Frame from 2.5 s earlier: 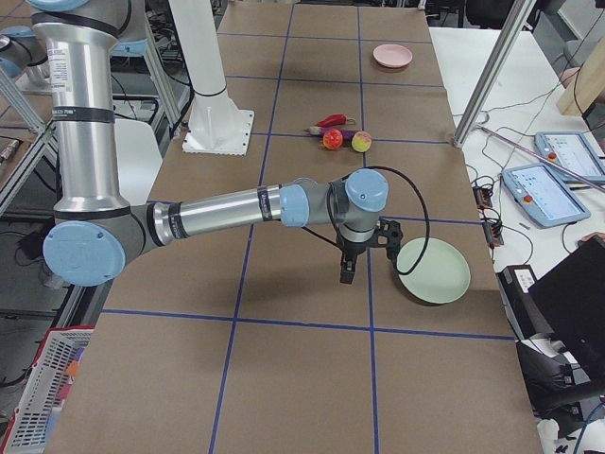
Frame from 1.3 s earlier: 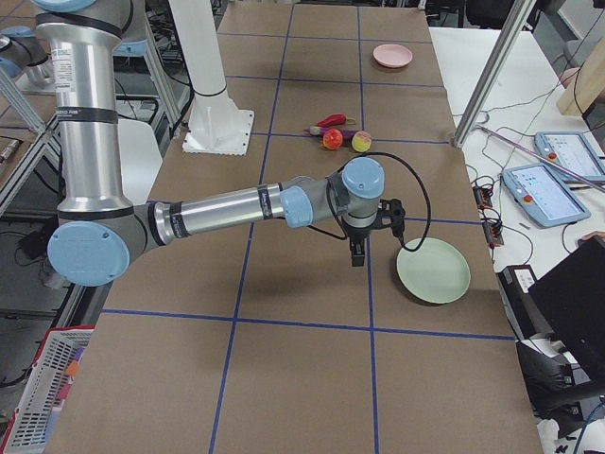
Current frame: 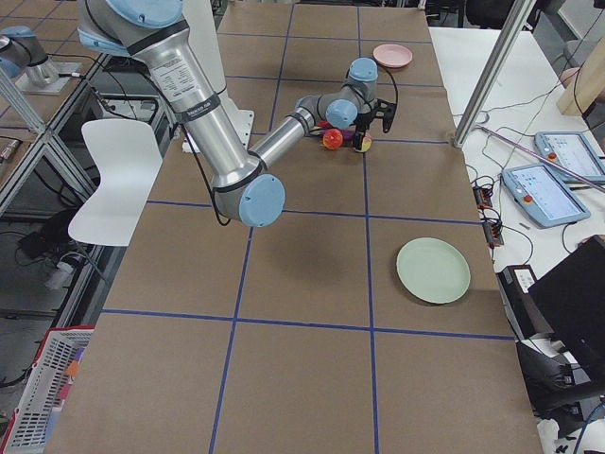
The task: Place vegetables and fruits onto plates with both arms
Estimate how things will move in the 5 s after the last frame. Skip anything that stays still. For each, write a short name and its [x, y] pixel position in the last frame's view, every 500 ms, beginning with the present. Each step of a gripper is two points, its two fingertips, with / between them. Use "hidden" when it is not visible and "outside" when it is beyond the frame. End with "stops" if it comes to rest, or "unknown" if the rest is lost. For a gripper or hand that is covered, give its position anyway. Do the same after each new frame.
yellow-pink peach: [361, 142] [361, 142] [361, 142] [361, 142] [361, 142] [361, 142] [364, 141] [374, 144] [389, 180] [403, 216] [417, 250]
robot's left gripper: outside [342, 3]/[341, 9] [339, 17]/[339, 22] [339, 20]/[339, 25] [339, 19]/[339, 25] [339, 19]/[339, 25] [338, 20]/[339, 25] [340, 24]/[341, 29] [341, 42]/[345, 47] [337, 69]/[341, 75] [338, 93]/[343, 102]
robot's right gripper: [366, 130]/[359, 149] [376, 119]/[367, 136] [375, 122]/[364, 136] [372, 129]/[360, 141] [369, 132]/[356, 143] [367, 132]/[354, 144] [366, 134]/[355, 144] [379, 130]/[368, 142] [406, 152]/[397, 166] [422, 200]/[418, 217] [417, 239]/[416, 257]

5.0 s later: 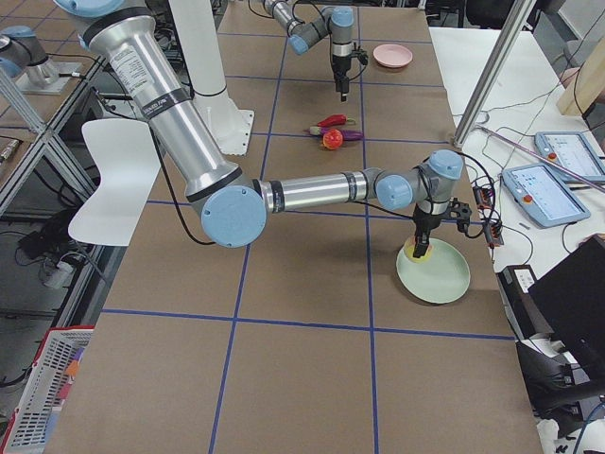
yellow-pink peach: [417, 250] [415, 257] [413, 265] [412, 270] stops
red chili pepper: [334, 120] [334, 120] [334, 120] [338, 113] [350, 93] [367, 71] [390, 48] stops
robot's left gripper: [338, 92]/[343, 101] [338, 105]/[343, 115] [336, 113]/[339, 123] [335, 117]/[337, 122] [346, 97]/[348, 100] [369, 69]/[370, 72] [392, 44]/[394, 48] [398, 36]/[401, 42] [399, 33]/[404, 44] stops
robot's right gripper: [418, 237]/[416, 255] [412, 252]/[412, 271] [412, 247]/[412, 270] [415, 228]/[415, 250] [384, 182]/[379, 202] [356, 152]/[348, 169] [341, 138]/[332, 155] [334, 134]/[325, 151] [334, 127]/[324, 144] [336, 128]/[326, 145] [340, 128]/[330, 144]

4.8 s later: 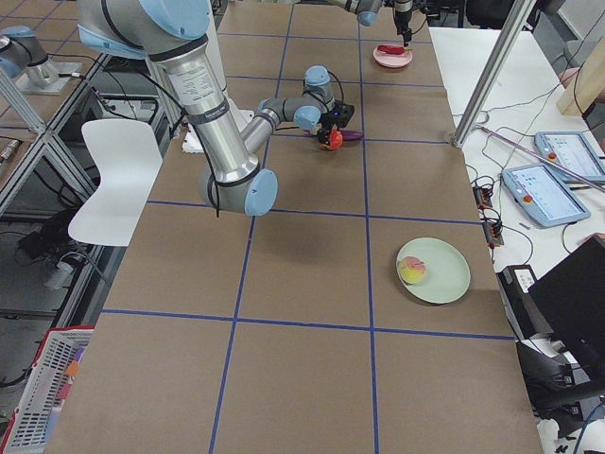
red pomegranate: [333, 139] [333, 139] [334, 139] [351, 138] [368, 137] [389, 170] [412, 211] [432, 247] [440, 254] [449, 262] [442, 256]
robot's left gripper: [399, 36]/[405, 47] [399, 37]/[405, 47] [399, 37]/[405, 47] [400, 38]/[406, 48] [391, 57]/[400, 65] [377, 81]/[385, 88] [366, 96]/[374, 105] [365, 98]/[373, 106] [363, 100]/[371, 108] [362, 101]/[370, 109] [348, 100]/[356, 109]
robot's right gripper: [339, 128]/[329, 144] [340, 129]/[331, 146] [339, 130]/[330, 147] [340, 126]/[332, 141] [368, 126]/[356, 142] [404, 156]/[389, 171] [429, 213]/[417, 230] [438, 239]/[426, 255] [447, 241]/[436, 257] [446, 244]/[435, 263] [447, 233]/[438, 254]

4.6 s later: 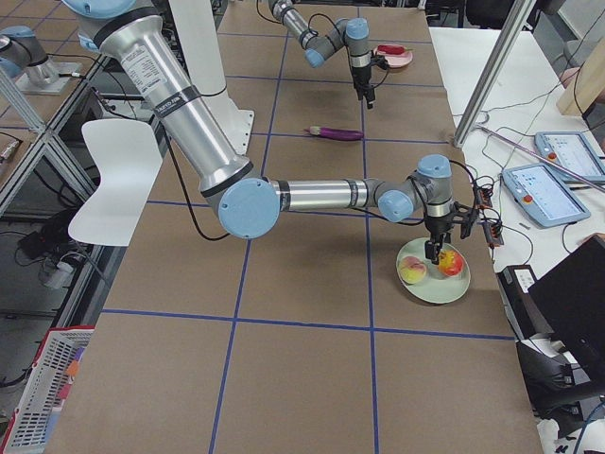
red pomegranate: [450, 263] [441, 255] [432, 247] stops
purple eggplant: [337, 133] [337, 133] [337, 133] [337, 133] [337, 133] [337, 133] [344, 123] [369, 85] [387, 52] [394, 42] [394, 47]
robot's left gripper: [360, 101]/[369, 109] [346, 100]/[354, 110] [333, 107]/[339, 118] [327, 117]/[330, 129] [331, 125]/[332, 138] [331, 131]/[331, 140] [339, 128]/[339, 133] [364, 88]/[364, 93] [384, 48]/[383, 53] [391, 40]/[391, 45] [394, 36]/[393, 47]
robot's right gripper: [447, 243]/[436, 263] [446, 230]/[437, 252] [430, 214]/[422, 237] [419, 206]/[410, 229] [416, 203]/[408, 227] [414, 204]/[406, 227] [410, 206]/[401, 229] [389, 211]/[381, 235] [373, 213]/[366, 238] [367, 214]/[361, 239] [367, 212]/[361, 237]

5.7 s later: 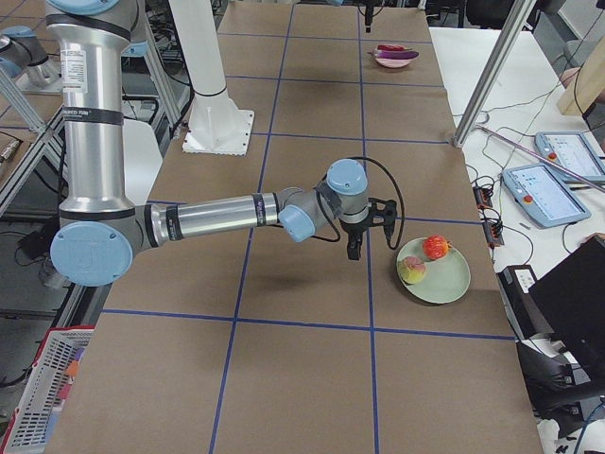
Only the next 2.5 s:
robot's left gripper: [368, 24]/[366, 32] [344, 11]/[341, 18] [328, 1]/[325, 9] outside/[322, 7] outside/[325, 3] outside/[326, 3]
robot's right gripper: [360, 228]/[357, 256] [338, 243]/[334, 272] [321, 246]/[318, 277] [323, 243]/[325, 273] [330, 244]/[335, 275] [328, 246]/[334, 276]

